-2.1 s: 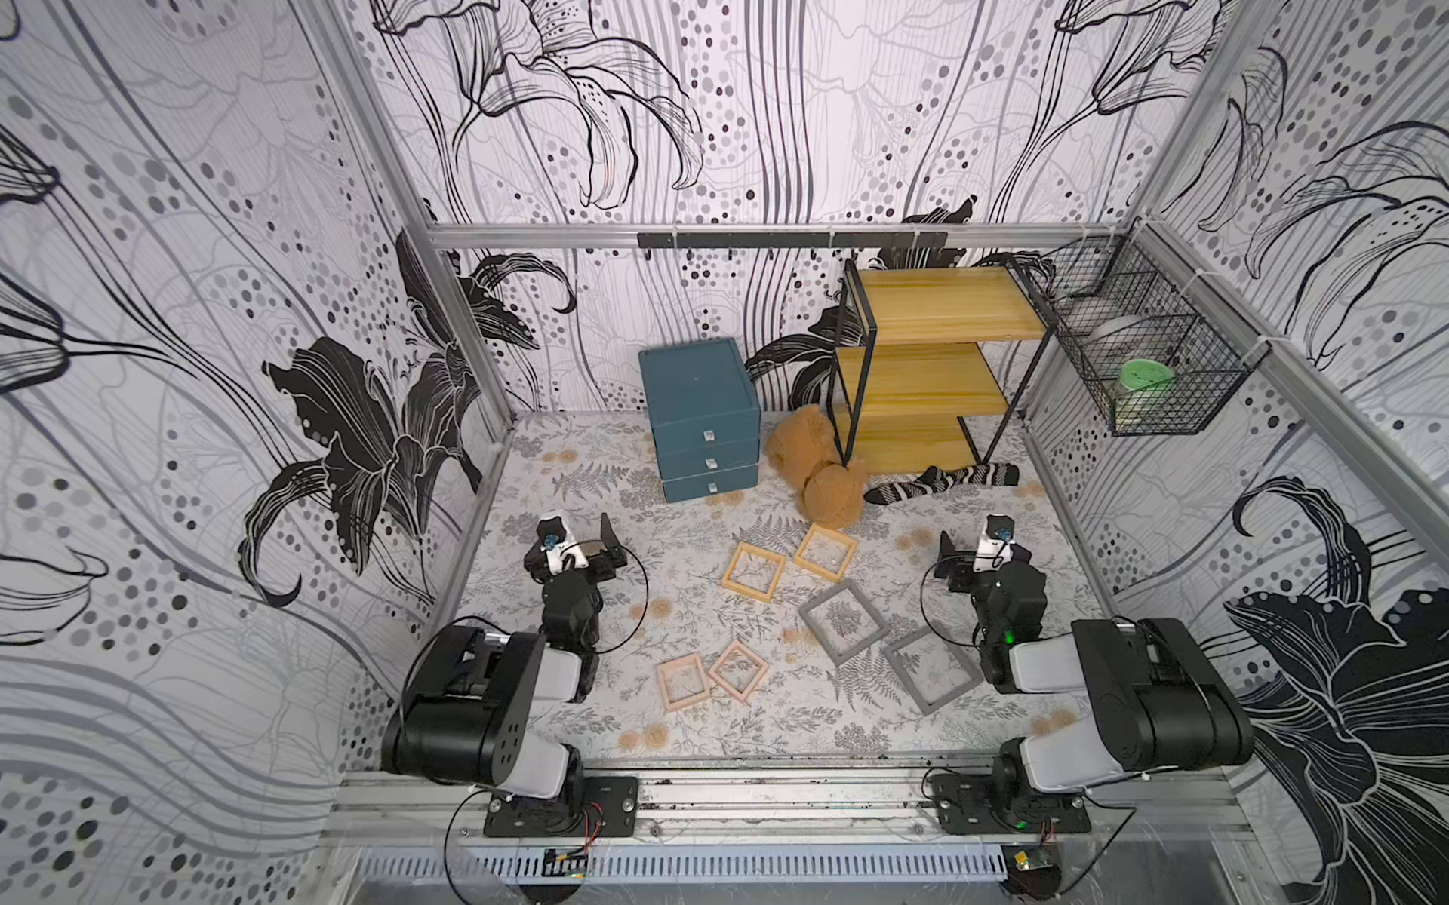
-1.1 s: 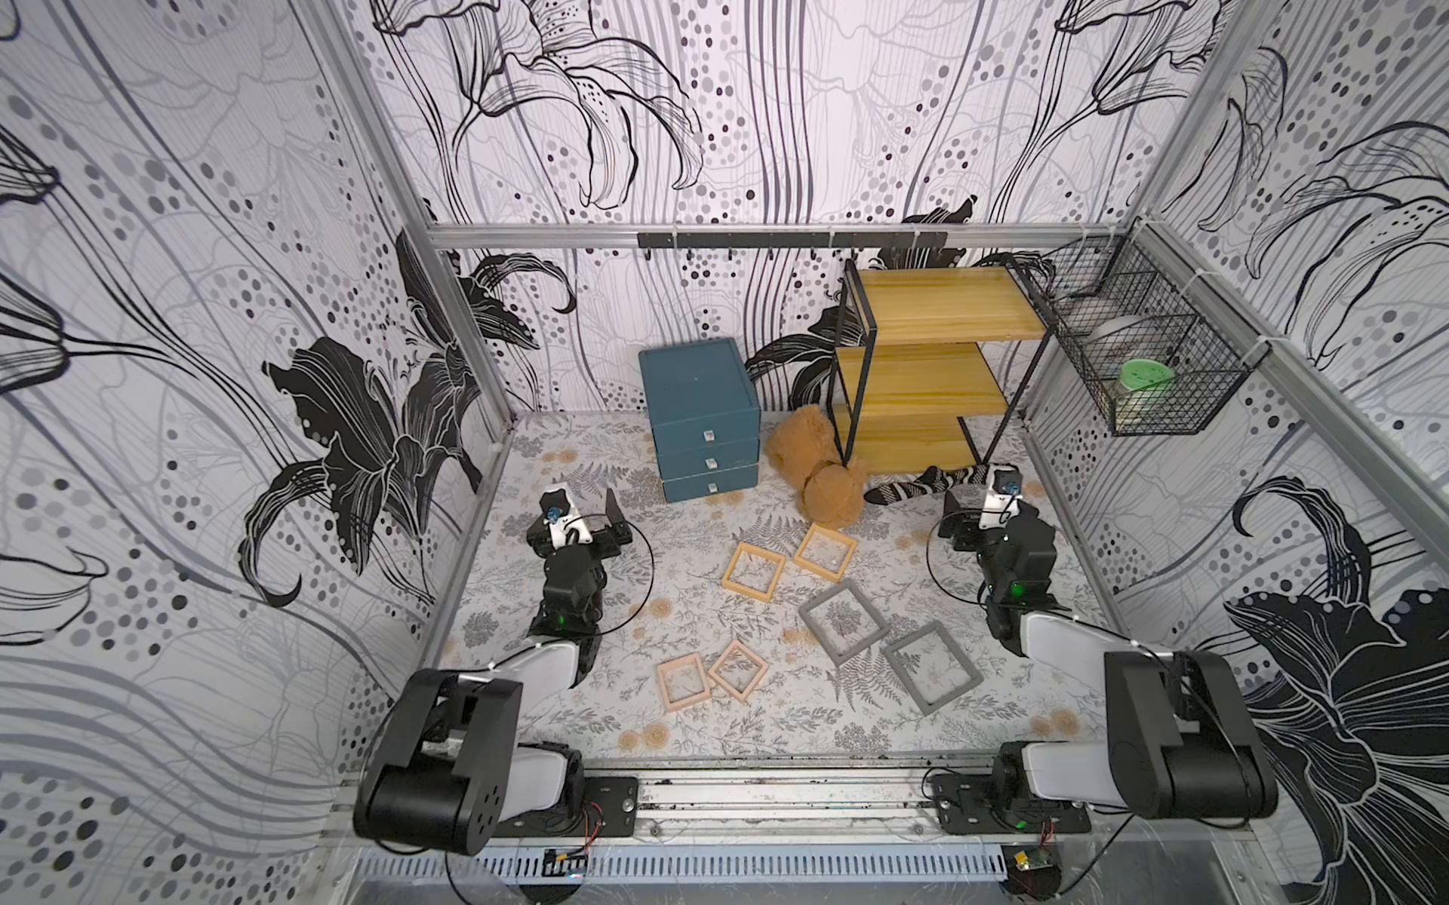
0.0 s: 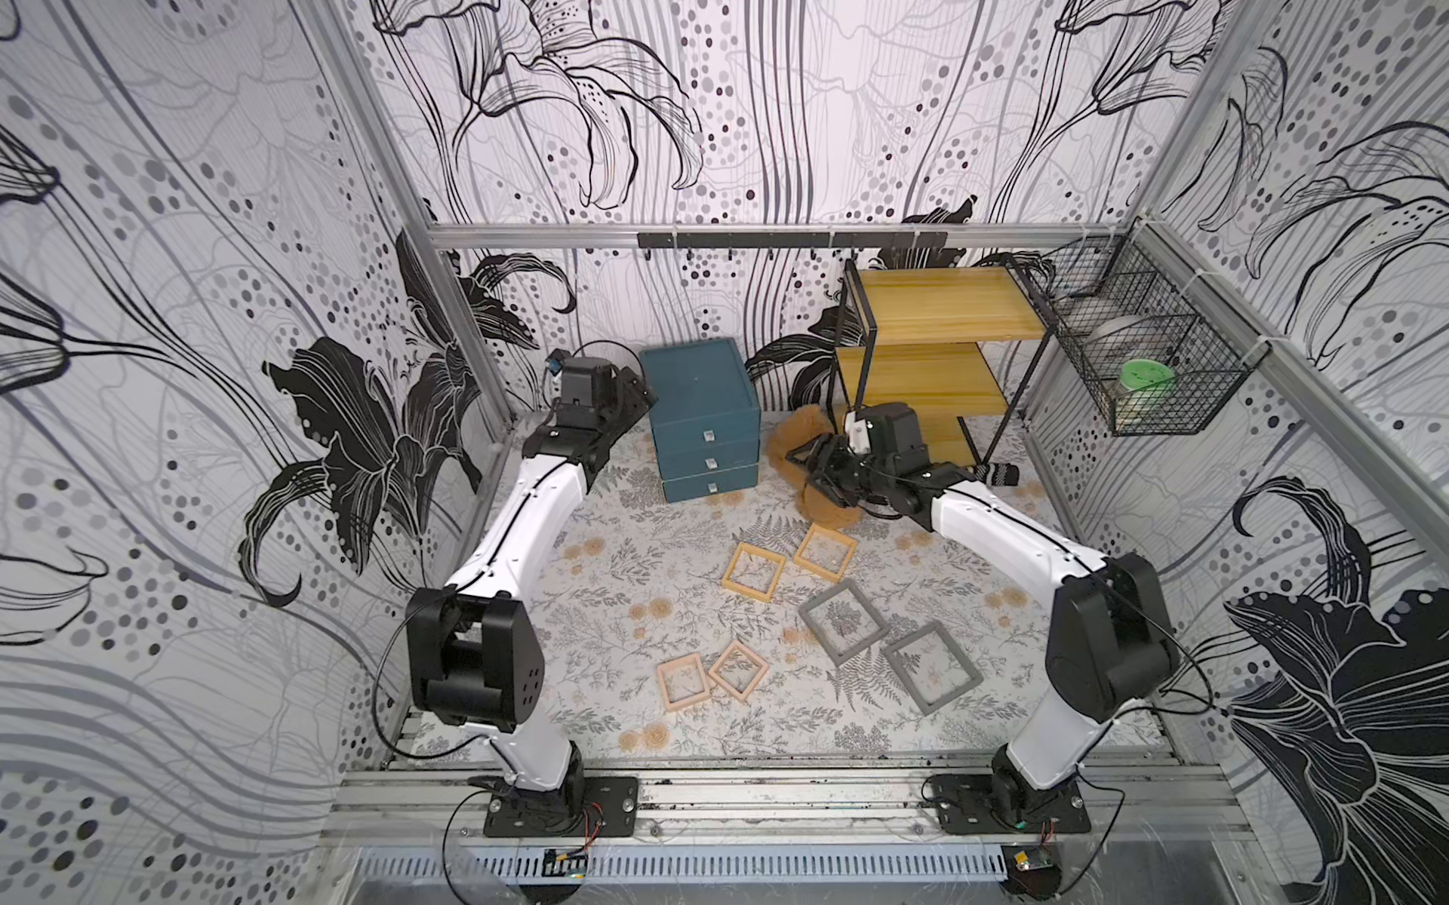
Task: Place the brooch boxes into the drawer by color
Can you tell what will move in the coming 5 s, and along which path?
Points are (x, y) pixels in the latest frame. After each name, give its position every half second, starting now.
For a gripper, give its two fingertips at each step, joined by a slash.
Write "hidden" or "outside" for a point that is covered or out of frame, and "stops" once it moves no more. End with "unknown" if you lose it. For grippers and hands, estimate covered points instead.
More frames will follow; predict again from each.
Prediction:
teal top drawer: (700, 407) (700, 407) (700, 407) (700, 407) (700, 408) (700, 411) (705, 428) (711, 447) (716, 458) stops
robot's left gripper: (608, 410)/(638, 380) (628, 426)/(653, 404) stops
robot's right gripper: (788, 456)/(806, 479) (740, 444)/(749, 466) (720, 435)/(725, 452) (713, 427)/(716, 442) (707, 427)/(709, 434) (709, 435)/(709, 436) (716, 460)/(716, 462) (722, 481)/(723, 483) (729, 499)/(730, 500) (730, 499)/(732, 508) (738, 494)/(748, 516)

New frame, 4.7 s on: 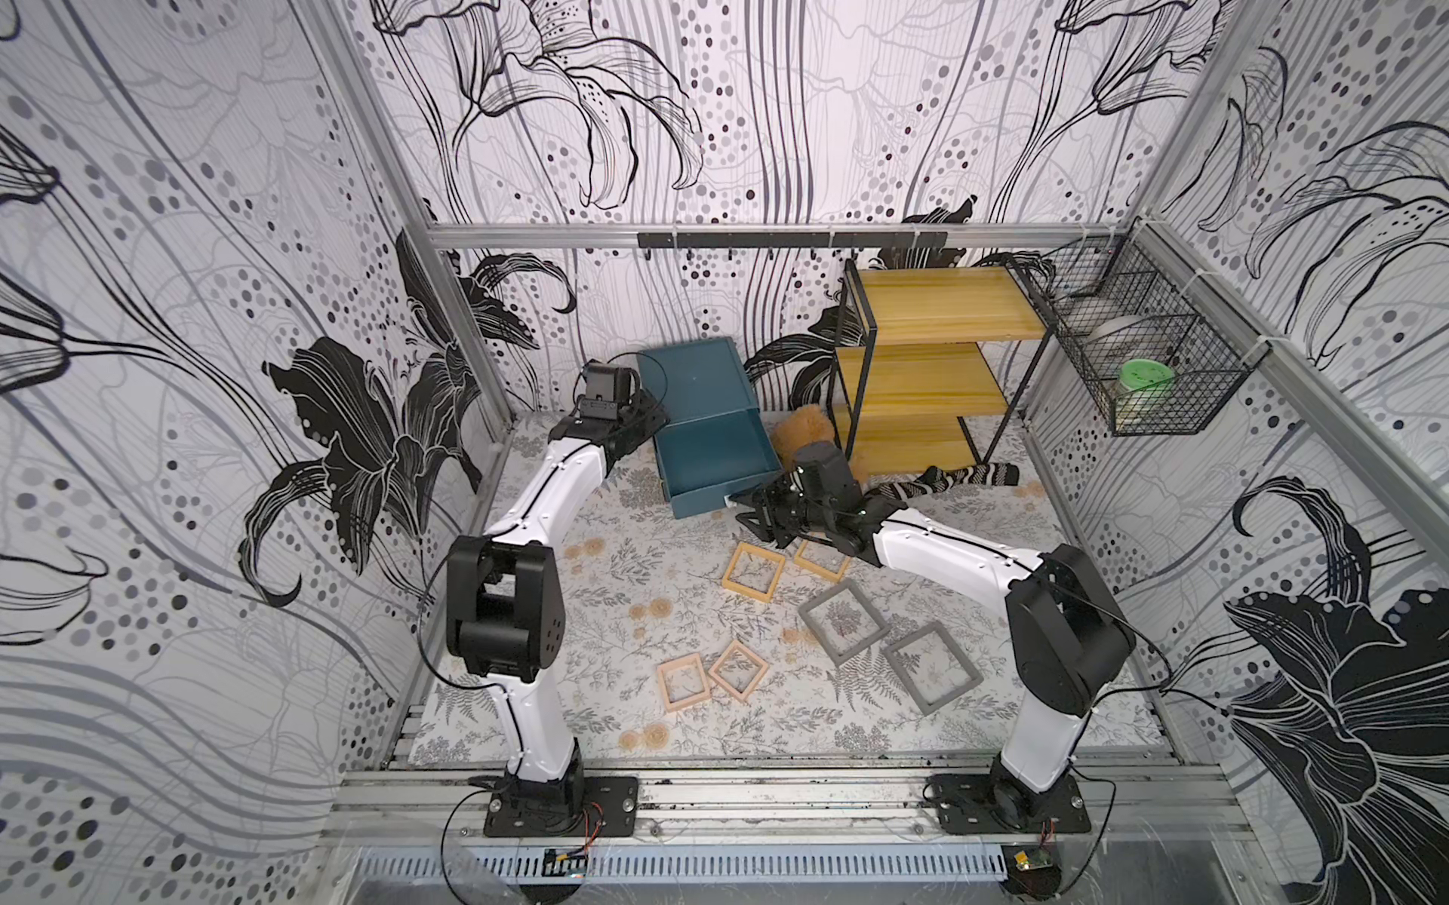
robot's left gripper: (635, 422)/(656, 404) (618, 414)/(643, 394) (621, 456)/(647, 437) (643, 527)/(670, 512) (652, 572)/(678, 559) (659, 600)/(684, 591) (660, 612)/(687, 607) (663, 614)/(689, 608) (663, 614)/(690, 608) (663, 612)/(690, 606) (664, 588)/(691, 581)
robot's right gripper: (731, 499)/(737, 518) (747, 486)/(757, 508) (787, 514)/(800, 527) (786, 567)/(805, 578) (774, 582)/(793, 591) (767, 587)/(780, 593) (761, 584)/(771, 589) (767, 592)/(779, 596) (770, 591)/(774, 593) (790, 601)/(794, 602) (815, 584)/(819, 584)

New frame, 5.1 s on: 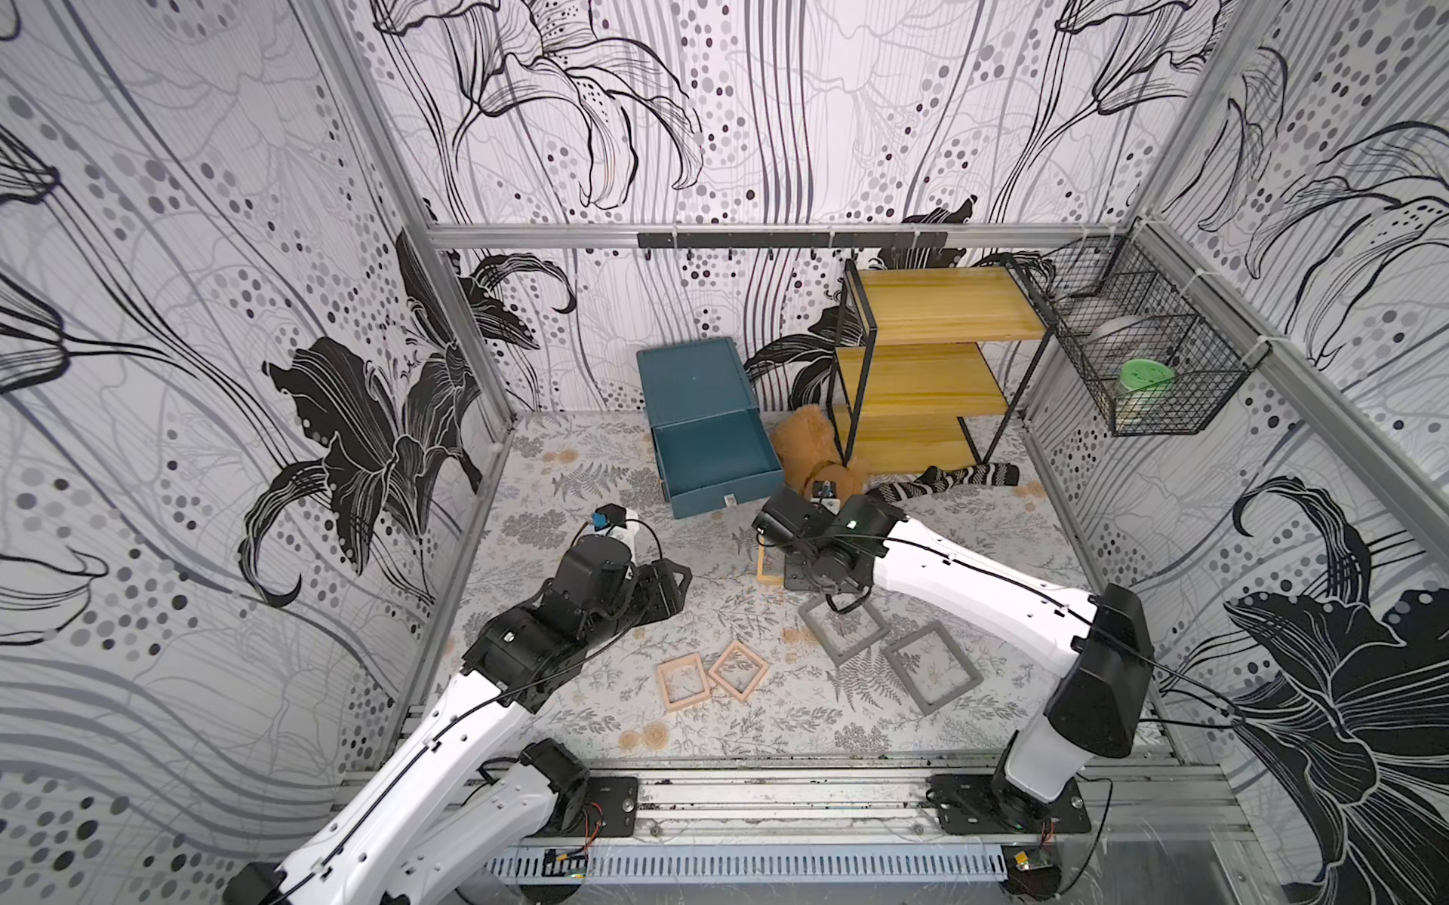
yellow square brooch box: (779, 559) (731, 467) (718, 441) (713, 437) (713, 447) (713, 456) stops
robot's left gripper: (662, 581)/(689, 575) (650, 548)/(678, 541) (630, 526)/(659, 517) (629, 528)/(658, 518) (629, 529)/(658, 519) (630, 529)/(660, 519) (631, 529)/(660, 519) (643, 535)/(674, 527) (662, 556)/(691, 551) (703, 592)/(732, 591) (709, 593)/(739, 593)
robot's right gripper: (812, 575)/(817, 576) (773, 477)/(779, 476) (766, 446)/(771, 445) (745, 449)/(750, 449) (739, 459)/(744, 458) (737, 460)/(747, 458) (737, 444)/(750, 442) (787, 440)/(813, 443) (847, 514)/(874, 523) (866, 565)/(887, 574) (843, 570)/(861, 577)

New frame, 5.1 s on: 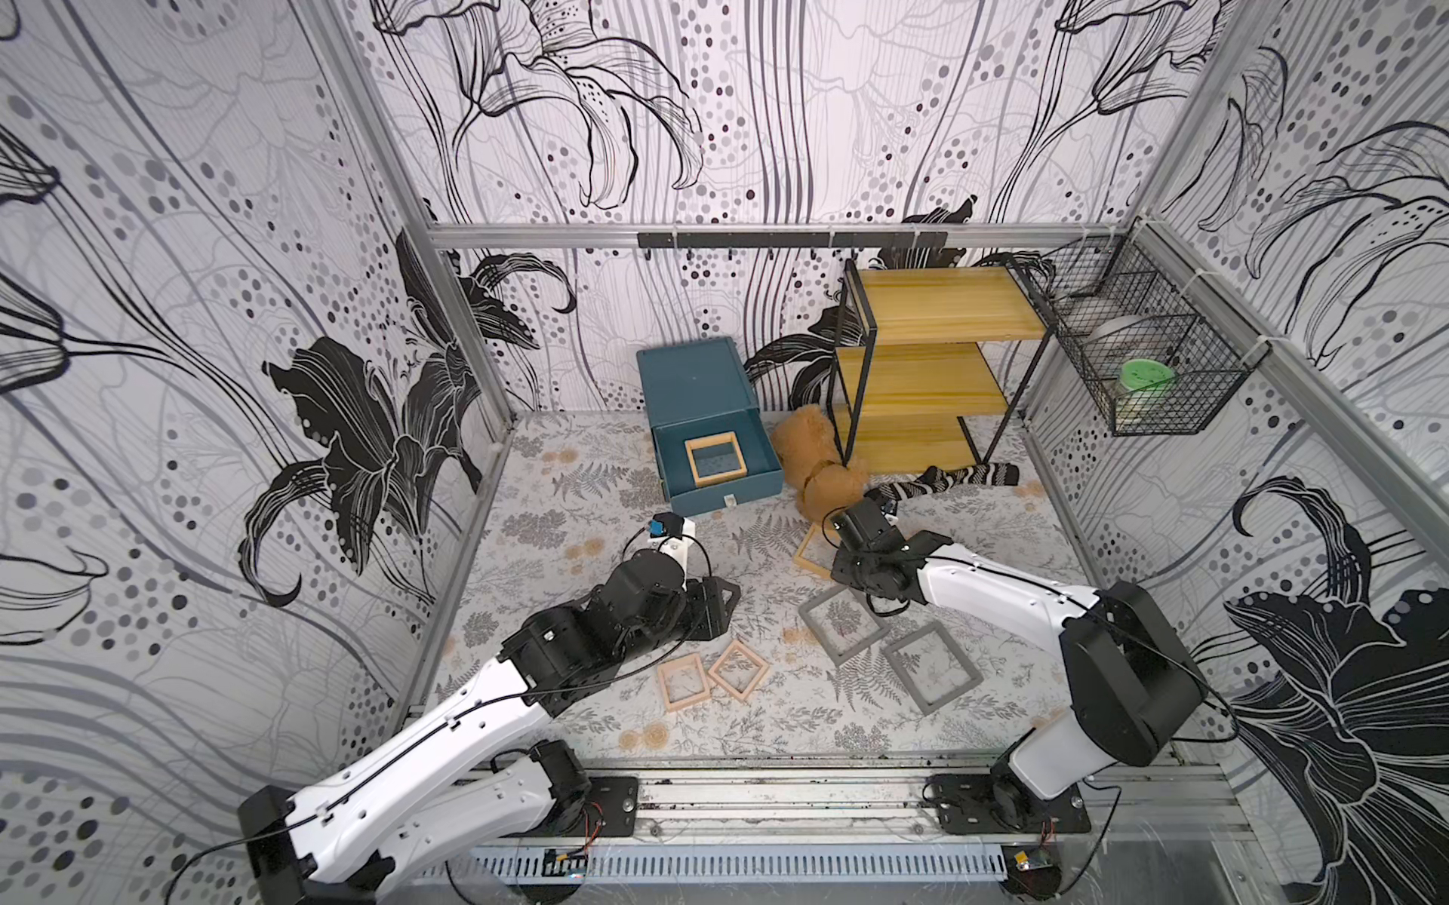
yellow square brooch box: (826, 550) (826, 550) (826, 550) (826, 550) (824, 550) (822, 548) (796, 562) (795, 559) (805, 508) (764, 452) (723, 427)
robot's left gripper: (709, 593)/(738, 593) (707, 592)/(736, 592) (707, 592)/(736, 591) (708, 592)/(737, 592) (708, 592)/(737, 592) (709, 593)/(738, 592) (709, 590)/(738, 590) (692, 574)/(722, 571) (668, 529)/(699, 519) (638, 514)/(669, 499) (609, 517)/(639, 499)
robot's right gripper: (842, 568)/(859, 575) (839, 569)/(854, 574) (834, 566)/(848, 571) (835, 567)/(847, 572) (837, 570)/(843, 573) (839, 566)/(843, 568) (818, 582)/(823, 583) (817, 579)/(822, 580) (838, 532)/(843, 533) (800, 460)/(805, 460) (753, 436)/(758, 435)

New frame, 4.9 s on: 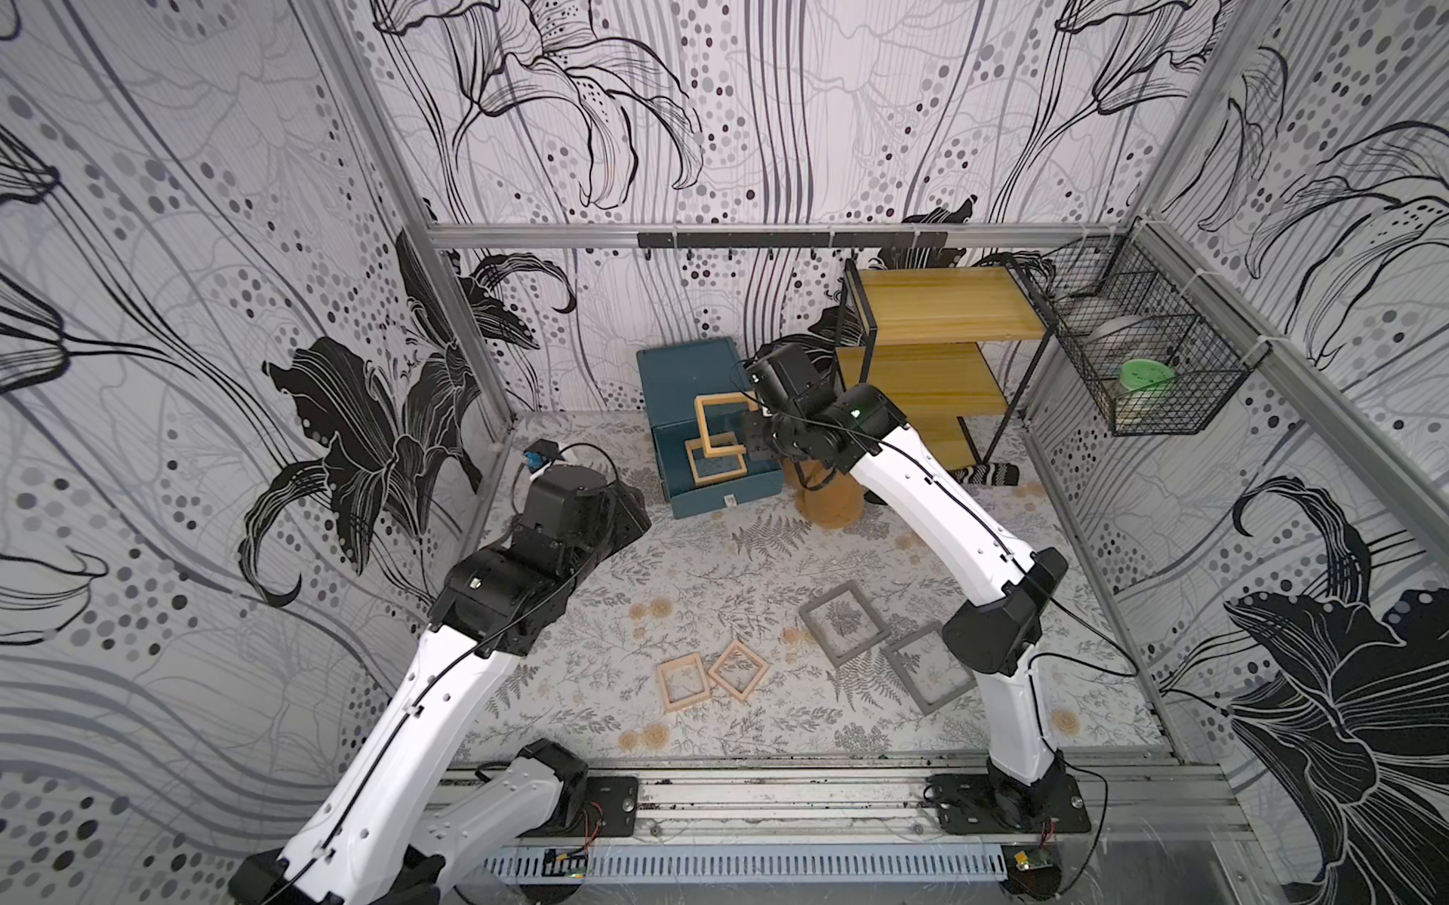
yellow square brooch box: (724, 425) (711, 441) (709, 448) stops
robot's left gripper: (608, 513)/(637, 495) (611, 522)/(641, 505) (610, 526)/(640, 510) (610, 526)/(641, 510) (612, 527)/(643, 512) (615, 525)/(645, 510) (619, 498)/(650, 477) (621, 460)/(647, 437) (626, 436)/(650, 417) (631, 424)/(647, 411) (634, 423)/(649, 411)
robot's right gripper: (757, 434)/(762, 434) (742, 449)/(747, 449) (740, 455)/(744, 455) (738, 459)/(742, 458) (742, 454)/(751, 452) (737, 448)/(749, 447) (754, 448)/(768, 450) (769, 506)/(781, 513) (768, 521)/(778, 530) (759, 522)/(769, 531) (745, 510)/(753, 517)

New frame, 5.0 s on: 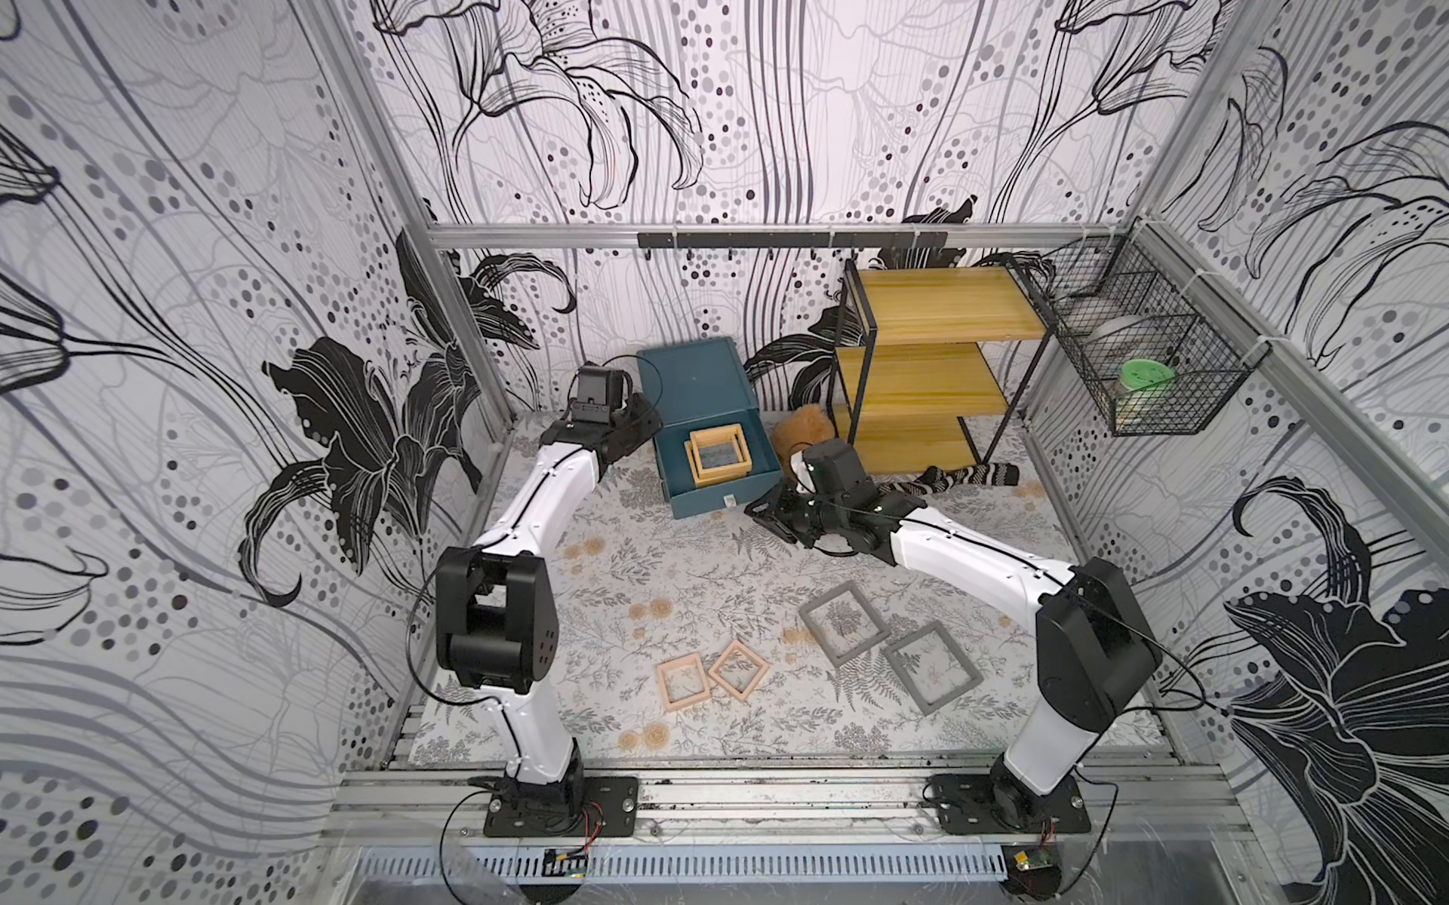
teal top drawer: (718, 462) (715, 455) (711, 444) (705, 427) (700, 410) stops
robot's right gripper: (746, 511)/(754, 518) (738, 492)/(745, 499) (728, 466)/(735, 473) (720, 444)/(726, 451) (715, 428)/(721, 435) (711, 422)/(718, 429) (731, 452)/(743, 464) (720, 456)/(731, 469) (712, 460)/(722, 472) stops

